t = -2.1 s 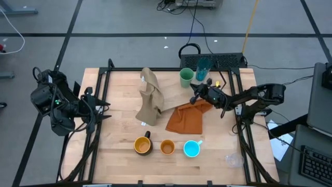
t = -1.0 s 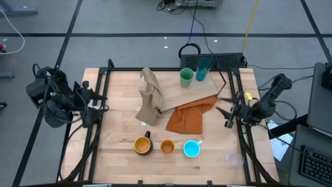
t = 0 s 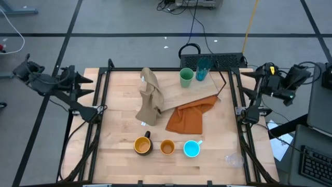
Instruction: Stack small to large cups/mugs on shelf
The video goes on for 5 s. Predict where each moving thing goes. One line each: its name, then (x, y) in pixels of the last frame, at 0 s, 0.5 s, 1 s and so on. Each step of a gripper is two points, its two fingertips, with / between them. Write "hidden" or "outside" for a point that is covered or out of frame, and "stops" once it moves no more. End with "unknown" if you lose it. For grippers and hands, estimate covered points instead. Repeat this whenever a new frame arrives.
robot's left gripper: (95, 82)/(96, 91) (96, 81)/(97, 90) (99, 82)/(99, 91) (101, 85)/(101, 94) (99, 80)/(101, 89) (84, 78)/(85, 86) (90, 94)/(92, 101) (102, 101)/(103, 108) (116, 99)/(115, 104) (117, 95)/(115, 103) (125, 82)/(123, 90)
robot's right gripper: (238, 87)/(241, 75) (249, 131)/(241, 119) (238, 159)/(230, 146) (209, 112)/(211, 101) (220, 98)/(223, 88) stops

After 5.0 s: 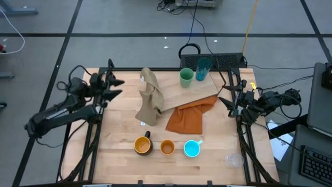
robot's left gripper: (125, 82)/(123, 90) (141, 95)/(137, 104) (141, 109)/(139, 117) (140, 128)/(138, 135) (137, 135)/(138, 142) (138, 136)/(140, 142) (137, 135)/(141, 140) (135, 142)/(139, 147) (134, 143)/(139, 148) (136, 139)/(141, 144) (138, 139)/(143, 143)

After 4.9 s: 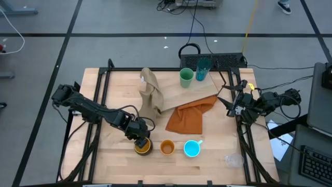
black mug with yellow interior: (144, 145) (144, 146) (142, 147) (140, 149) (147, 137) (156, 122) (164, 106) (171, 90) (173, 77) (171, 69) (169, 70)
robot's left gripper: (138, 139)/(143, 143) (138, 140)/(141, 143) (138, 141)/(138, 141) (136, 142)/(136, 143) (135, 129)/(135, 129) (141, 114)/(141, 114) (161, 93)/(161, 93) (167, 79)/(167, 79) (166, 64)/(167, 65) (162, 62)/(163, 63) (161, 66)/(161, 66)

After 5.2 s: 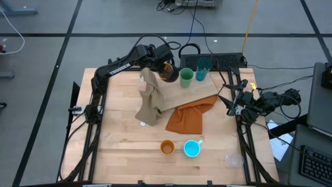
black mug with yellow interior: (169, 72) (169, 73) (167, 78) (167, 81) stops
robot's left gripper: (160, 66)/(161, 67) (161, 68)/(161, 68) (161, 73)/(161, 74) (161, 76)/(161, 76) (161, 76)/(162, 76) (161, 75)/(161, 75) (161, 77)/(162, 77) stops

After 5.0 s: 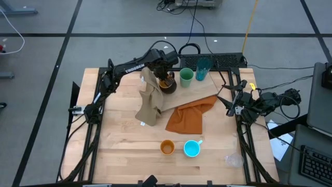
robot's left gripper: (162, 78)/(162, 78) (162, 78)/(162, 79) (162, 77)/(164, 79) (161, 77)/(165, 80) (161, 77)/(164, 81) (163, 75)/(166, 79) (165, 74)/(167, 78) (118, 66)/(121, 72) (95, 77)/(96, 80) (112, 111)/(111, 114) (122, 116)/(121, 119)
robot's right gripper: (218, 96)/(222, 86) (218, 96)/(222, 86) (218, 96)/(222, 86) (218, 96)/(222, 86) (218, 96)/(222, 86) (218, 96)/(222, 86) (218, 96)/(222, 86) (228, 87)/(233, 77) (241, 84)/(243, 73) (244, 81)/(246, 71) (234, 89)/(237, 79)

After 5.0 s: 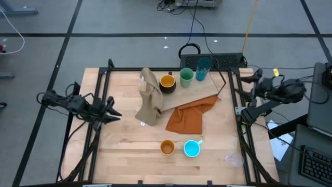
robot's left gripper: (122, 116)/(121, 119) (124, 112)/(123, 116) (125, 112)/(124, 115) (125, 111)/(124, 115) (125, 111)/(124, 114) (125, 110)/(124, 114) (126, 109)/(125, 113) (139, 112)/(139, 116) (155, 120)/(154, 125) (164, 120)/(163, 132) (165, 129)/(166, 138)
robot's right gripper: (234, 89)/(237, 79) (241, 74)/(241, 74) (228, 100)/(228, 100) (219, 112)/(219, 112) (217, 116)/(217, 116) (215, 116)/(214, 111) (219, 115)/(217, 106) (220, 115)/(217, 106) (219, 115)/(217, 107) stops

